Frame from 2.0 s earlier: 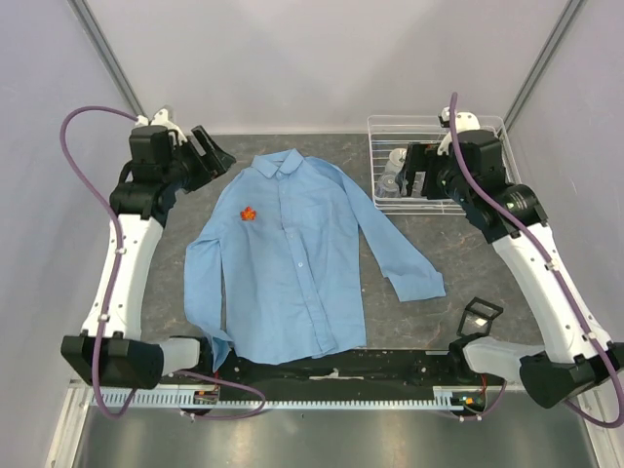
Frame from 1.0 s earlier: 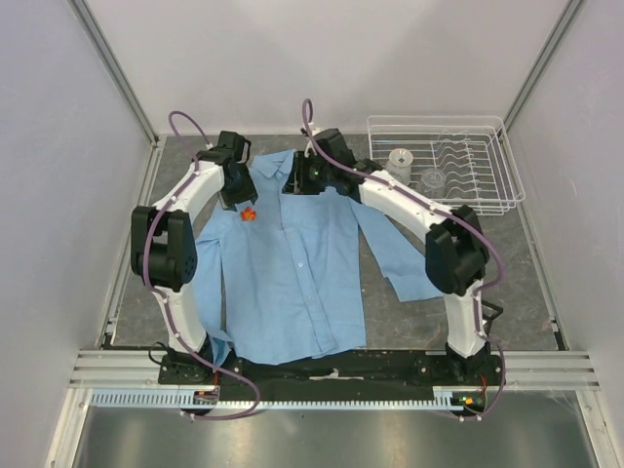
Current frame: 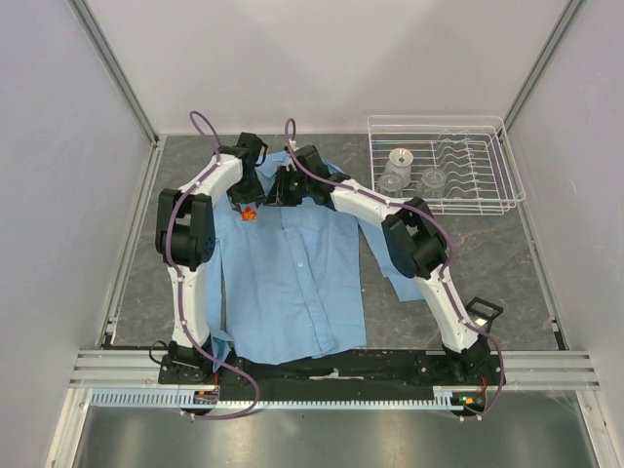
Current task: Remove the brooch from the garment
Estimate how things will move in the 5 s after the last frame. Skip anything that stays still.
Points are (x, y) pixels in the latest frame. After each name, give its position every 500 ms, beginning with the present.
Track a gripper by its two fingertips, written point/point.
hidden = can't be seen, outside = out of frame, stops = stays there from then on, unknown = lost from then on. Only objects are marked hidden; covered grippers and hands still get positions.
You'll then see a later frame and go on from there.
robot's left gripper: (242, 212)/(256, 207) (243, 212)/(256, 208) (244, 215)/(254, 212) (246, 214)/(254, 211) (245, 215)/(245, 215) (243, 211)/(251, 209) (242, 209)/(254, 208) (241, 211)/(256, 211) (242, 211)/(253, 211) (244, 214)/(252, 214) (249, 214)/(249, 214)

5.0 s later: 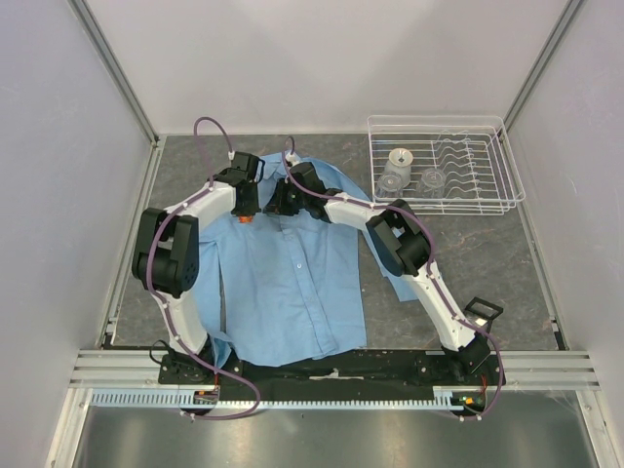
robot's left gripper: (249, 214)/(249, 214) (241, 214)/(251, 213) (238, 222)/(254, 221) (248, 221)/(249, 221) (248, 220)/(248, 220) (241, 214)/(247, 213) (229, 212)/(234, 210) (232, 214)/(239, 210) (240, 216)/(246, 211) (244, 216)/(251, 210) (246, 214)/(253, 207)
robot's right gripper: (266, 211)/(268, 211) (265, 211)/(267, 211) (262, 213)/(264, 213) (263, 213)/(266, 213) (263, 213)/(266, 213) (264, 213)/(267, 213) (258, 216)/(263, 215) (247, 216)/(254, 214) (251, 212)/(256, 212) (256, 212)/(263, 211) (265, 212)/(270, 211)

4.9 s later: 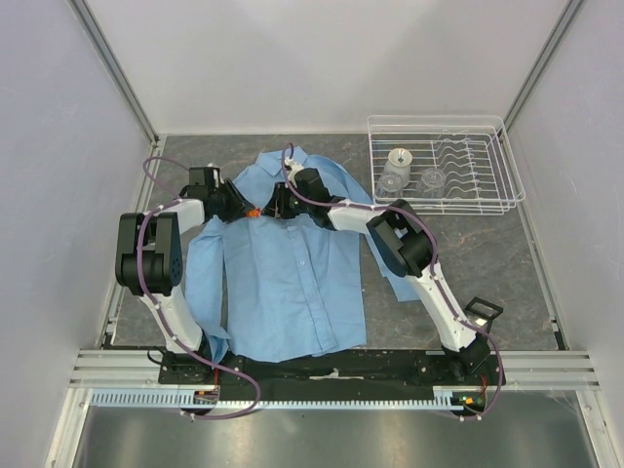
orange leaf-shaped brooch: (253, 212) (256, 210) (259, 208) (261, 205) (262, 204) hidden hidden hidden hidden (266, 201) (265, 201)
robot's left gripper: (246, 213)/(253, 207) (244, 215)/(253, 208) (253, 212)/(261, 205) (254, 205)/(257, 203) (258, 204)/(260, 202) (271, 198)/(274, 196) (270, 202)/(272, 200) (269, 205)/(275, 200) (268, 201)/(274, 196) (263, 196)/(270, 190) (260, 192)/(268, 186)
robot's right gripper: (264, 212)/(269, 212) (267, 210)/(272, 209) (268, 209)/(273, 208) (268, 209)/(273, 209) (268, 209)/(273, 209) (270, 209)/(276, 208) (283, 205)/(288, 205) (276, 204)/(283, 203) (274, 206)/(280, 205) stops

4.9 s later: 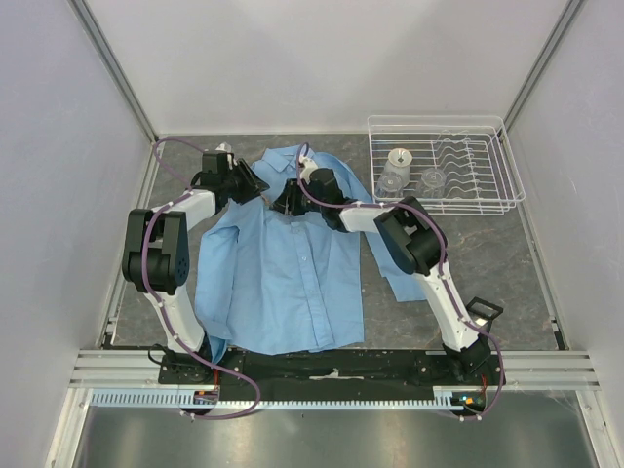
robot's left gripper: (260, 192)/(268, 186) (252, 192)/(260, 185) (247, 193)/(255, 186) (252, 203)/(259, 196) (254, 201)/(260, 195) (270, 185)/(272, 184) (258, 197)/(259, 196) (257, 203)/(257, 203) (252, 209)/(258, 204) (254, 220)/(257, 216) (251, 249)/(254, 244)
robot's right gripper: (271, 207)/(278, 206) (260, 206)/(269, 202) (264, 205)/(273, 202) (277, 203)/(287, 200) (271, 198)/(282, 195) (286, 194)/(291, 193) (273, 195)/(277, 195) (267, 199)/(273, 201) (266, 200)/(271, 202) (268, 202)/(281, 198) (253, 213)/(263, 199)

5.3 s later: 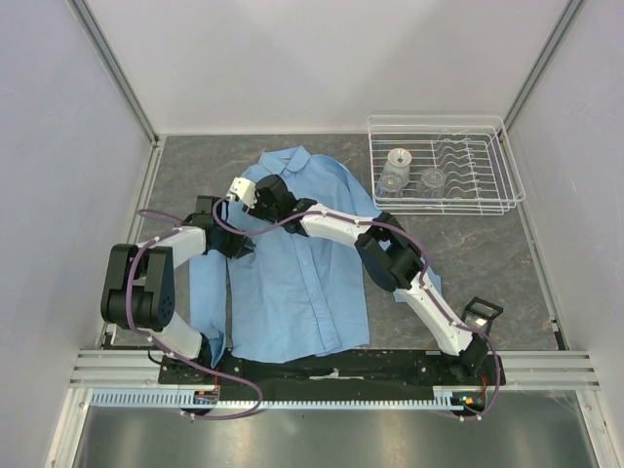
robot's left gripper: (250, 249)/(253, 245) (246, 250)/(247, 247) (238, 243)/(240, 239) (238, 251)/(239, 249) (238, 253)/(239, 251) (238, 253)/(239, 251) (234, 255)/(235, 253) (239, 230)/(240, 227) (238, 211)/(238, 209) (241, 212)/(241, 210) (248, 220)/(249, 218)
robot's right gripper: (262, 210)/(267, 200) (261, 219)/(265, 207) (256, 219)/(260, 208) (251, 219)/(254, 208) (250, 214)/(253, 203) (251, 207)/(254, 200) (253, 206)/(253, 206) (254, 206)/(255, 205) (258, 205)/(258, 205) (260, 201)/(260, 201) (256, 198)/(256, 198)

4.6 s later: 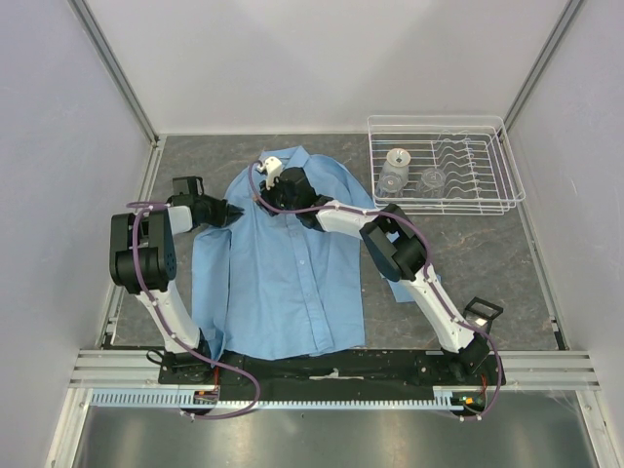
robot's left gripper: (241, 212)/(242, 210) (248, 221)/(249, 219) (248, 224)/(248, 222) (245, 217)/(245, 214) (245, 204)/(246, 200) (244, 207)/(246, 200) (247, 210)/(249, 204) (251, 213)/(253, 207) (252, 211)/(253, 205) stops

